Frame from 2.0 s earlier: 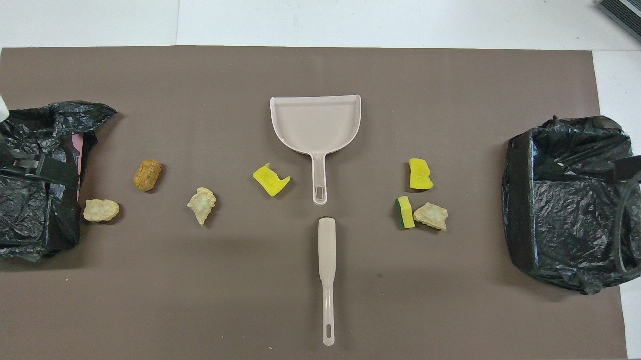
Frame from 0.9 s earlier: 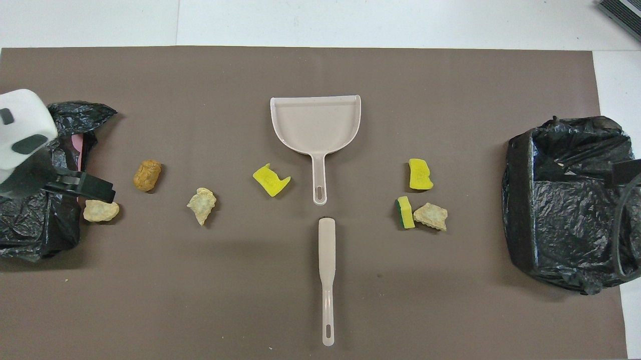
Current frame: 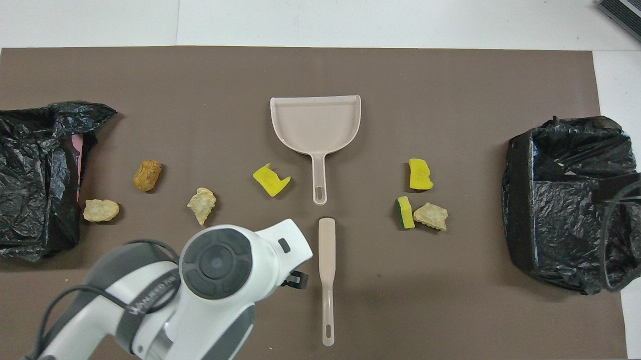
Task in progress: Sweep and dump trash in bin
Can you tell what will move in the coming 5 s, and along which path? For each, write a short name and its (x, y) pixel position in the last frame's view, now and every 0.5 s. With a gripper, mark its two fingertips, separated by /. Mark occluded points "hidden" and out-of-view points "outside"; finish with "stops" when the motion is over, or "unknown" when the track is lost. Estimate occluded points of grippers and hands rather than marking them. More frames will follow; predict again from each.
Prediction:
beige dustpan: (317, 135) (317, 135) (317, 135) (317, 135) (317, 135) (317, 135) (316, 135) (318, 133) (338, 130) (354, 160) (327, 196)
beige hand brush: (327, 278) (327, 278) (327, 278) (314, 276) (259, 243) (171, 209) (105, 229) (97, 254) (132, 243) (135, 222) (117, 208)
brown nugget: (147, 175) (147, 175) (147, 175) (147, 175) (147, 175) hidden (147, 175) (147, 175) (153, 171) (166, 162) (167, 162)
pale oval food scrap: (100, 210) (100, 210) (100, 210) (100, 210) (100, 210) hidden (100, 210) (101, 209) (141, 192) (175, 184) (175, 184)
robot's left gripper: (294, 277)/(251, 267) (347, 302)/(307, 296) (346, 300)/(318, 297) (323, 298)/(312, 297) (270, 263)/(258, 265) (186, 226)/(174, 228) (106, 239)/(93, 243) (103, 286)/(90, 291) (150, 261)/(139, 265) (143, 243)/(132, 244) (124, 227)/(113, 228)
robot's right gripper: outside/(595, 196) (559, 170)/(506, 171) (466, 157)/(422, 152) (421, 159)/(380, 153) (376, 159)/(337, 152) (336, 181)/(299, 179) (335, 177)/(305, 177) (329, 177)/(316, 177) (387, 167)/(377, 174) (408, 179)/(402, 191) (378, 198)/(376, 211)

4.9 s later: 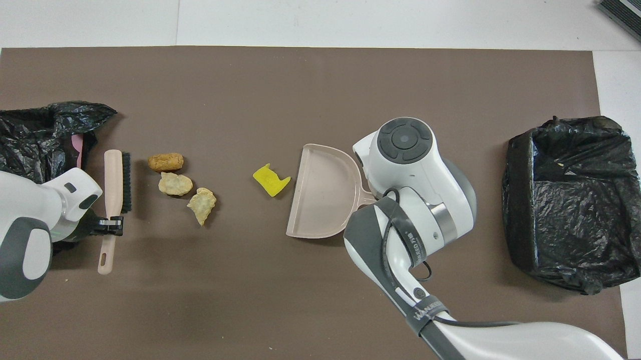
beige dustpan: (332, 194) (310, 204) (307, 202) (306, 201) (306, 199) (340, 170) (410, 141) (574, 168) (629, 210) (631, 221) (636, 214)
beige hand brush: (112, 208) (152, 208) (212, 216) (256, 223) (250, 208) (236, 222) (254, 265) (283, 297) stops
brown nugget: (166, 162) (183, 163) (239, 170) (293, 181) (315, 185) (352, 159) (421, 131) (583, 159) (626, 196) (597, 205) (588, 203)
pale oval food scrap: (175, 184) (187, 185) (239, 190) (278, 196) (285, 189) (316, 155) (383, 122) (543, 154) (583, 198) (562, 212) (558, 213)
pale angular food scrap: (202, 205) (210, 206) (244, 212) (279, 221) (288, 217) (317, 187) (379, 158) (537, 190) (587, 231) (572, 240) (572, 243)
notched yellow sponge piece: (270, 180) (260, 186) (278, 191) (306, 203) (318, 207) (351, 182) (418, 159) (579, 186) (627, 223) (613, 229) (617, 221)
robot's left gripper: (119, 229)/(108, 230) (154, 227)/(143, 227) (214, 232)/(204, 233) (271, 251)/(261, 251) (261, 226)/(251, 227) (240, 230)/(230, 233) (268, 284)/(257, 287) (297, 318)/(287, 320) (299, 292)/(268, 302) (254, 224)/(216, 235) (184, 181)/(142, 184)
robot's right gripper: (385, 195)/(383, 208) (362, 202)/(360, 214) (360, 201)/(358, 213) (360, 201)/(358, 213) (360, 201)/(358, 213) (388, 180)/(385, 193) (488, 162)/(483, 176) outside outside outside outside

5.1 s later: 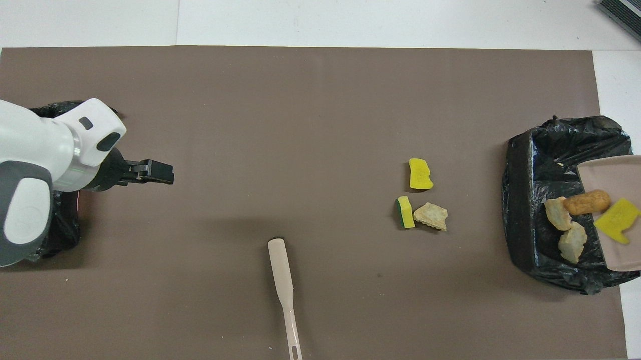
beige dustpan: (637, 213) (640, 217) (639, 214) (634, 193) (600, 163) (521, 144) (432, 139) (346, 131) (298, 124) (286, 132) (286, 135)
notched yellow sponge piece: (618, 220) (610, 232) (607, 242) (608, 244) (608, 244) (608, 244) hidden (608, 244) stops
robot's left gripper: (172, 178)/(129, 180) (101, 183)/(51, 179) (80, 184)/(28, 181) (81, 184)/(29, 181) (81, 184)/(29, 181) (81, 184)/(29, 181) (81, 184)/(29, 181) (83, 182)/(30, 178) (77, 181)/(25, 178) (95, 176)/(44, 172) (123, 163)/(76, 157)
robot's right gripper: outside outside outside outside outside (598, 187)/(584, 199) (469, 196)/(453, 201) (347, 174)/(333, 175) (294, 169)/(281, 168) (286, 175)/(273, 174) (289, 180)/(269, 178)

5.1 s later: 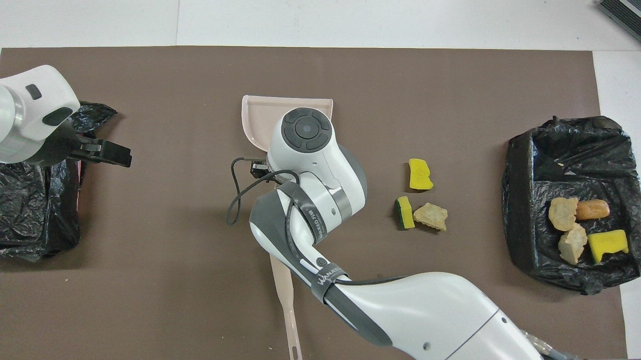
beige dustpan: (286, 135) (286, 135) (286, 135) (286, 135) (285, 134) (278, 125) (252, 104) (225, 102) (232, 133) (265, 183) (298, 208)
beige hand brush: (285, 299) (285, 299) (286, 299) (286, 299) (287, 299) (288, 296) (302, 288) (368, 251) (438, 223) (461, 238) (424, 247)
yellow and green sponge piece: (405, 212) (405, 212) (405, 212) (405, 212) (405, 212) (405, 212) (405, 212) (405, 212) (405, 212) (405, 212) (373, 217)
pale angular food scrap: (431, 216) (431, 216) (431, 216) (431, 216) (431, 216) (431, 216) (431, 216) (431, 216) (431, 216) (431, 216) (395, 224)
robot's left gripper: (126, 159)/(79, 154) (181, 144)/(138, 139) (253, 152)/(213, 148) (291, 169)/(254, 164) (294, 181)/(265, 179) (280, 172)/(268, 172) (243, 155)/(229, 153) (179, 152)/(166, 144) (158, 162)/(152, 149) (198, 190)/(197, 177) (240, 216)/(239, 203)
robot's right gripper: (291, 181)/(267, 178) (320, 226)/(276, 224) (310, 311)/(269, 321) (312, 323)/(275, 334) (309, 326)/(287, 334) (302, 324)/(291, 328) (315, 320)/(305, 323) (382, 281)/(371, 283) (474, 247)/(463, 249) (484, 266)/(473, 268) (435, 276)/(425, 277)

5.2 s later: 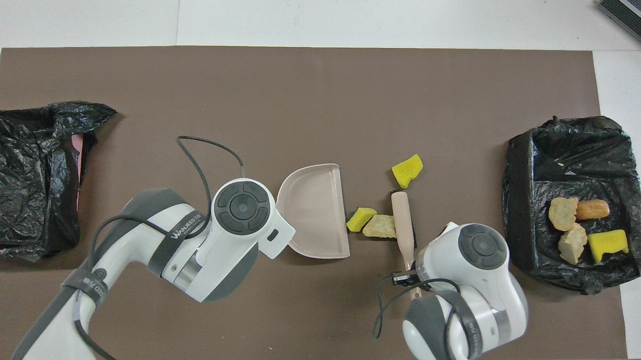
beige dustpan: (309, 213) (319, 220) (317, 215) (313, 209) (314, 209) (314, 208) (303, 197) (274, 170) (247, 146) (197, 134) (128, 133)
beige hand brush: (408, 249) (372, 240) (408, 204) (441, 183) (401, 203) (364, 218) (380, 229) (376, 253) (351, 284) (337, 298) (334, 300)
yellow sponge chunk: (407, 171) (407, 171) (407, 171) (406, 172) (374, 189) (338, 208) (338, 193) (302, 168) (270, 145) (222, 134) (156, 131)
yellow and green sponge piece: (361, 219) (324, 216) (304, 209) (299, 205) (300, 206) (298, 204) (287, 192) (260, 167) (233, 142) (183, 130) (116, 128)
pale angular food scrap: (381, 227) (342, 232) (321, 227) (318, 222) (317, 223) (312, 222) (300, 211) (272, 186) (243, 163) (193, 153) (126, 152)
robot's left gripper: (249, 222)/(248, 209) (265, 231)/(264, 218) (260, 225)/(259, 212) (256, 226)/(254, 214) (259, 228)/(256, 216) (260, 226)/(258, 214) (244, 213)/(242, 201) (217, 188)/(215, 176) (190, 166)/(188, 153) (140, 154)/(139, 139) (49, 156)/(47, 142)
robot's right gripper: (412, 279)/(403, 280) (363, 278)/(354, 279) (427, 239)/(416, 241) (473, 195)/(463, 199) (409, 230)/(400, 233) (362, 252)/(353, 254) (399, 265)/(387, 265) (390, 291)/(379, 292) (350, 333)/(339, 332) (340, 336)/(329, 336) (349, 331)/(325, 333)

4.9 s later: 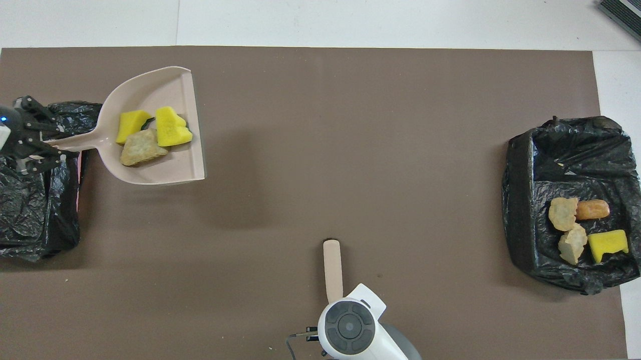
beige dustpan: (144, 129) (44, 155) (2, 186) hidden hidden hidden (19, 139) (71, 118) (147, 116) (220, 126) (268, 133)
yellow sponge chunk: (172, 127) (72, 154) (5, 186) (10, 183) (15, 178) (15, 178) hidden (15, 178) (15, 178) hidden (15, 178)
yellow and green sponge piece: (132, 124) (35, 148) hidden hidden hidden hidden hidden hidden hidden hidden hidden
pale angular food scrap: (142, 148) (46, 171) hidden hidden hidden hidden hidden hidden hidden hidden hidden
robot's left gripper: (64, 154)/(63, 139) outside outside outside outside outside outside (9, 178)/outside (124, 177)/(108, 173) (218, 192)/(203, 191) (291, 187)/(277, 187)
robot's right gripper: (347, 332)/(328, 333) (354, 295)/(315, 296) (412, 221)/(372, 217) (519, 175)/(475, 166) (629, 171)/(574, 162) outside/(611, 191) outside/(608, 195) outside/(608, 190) outside/(608, 187) outside/(610, 183) outside/(610, 195)

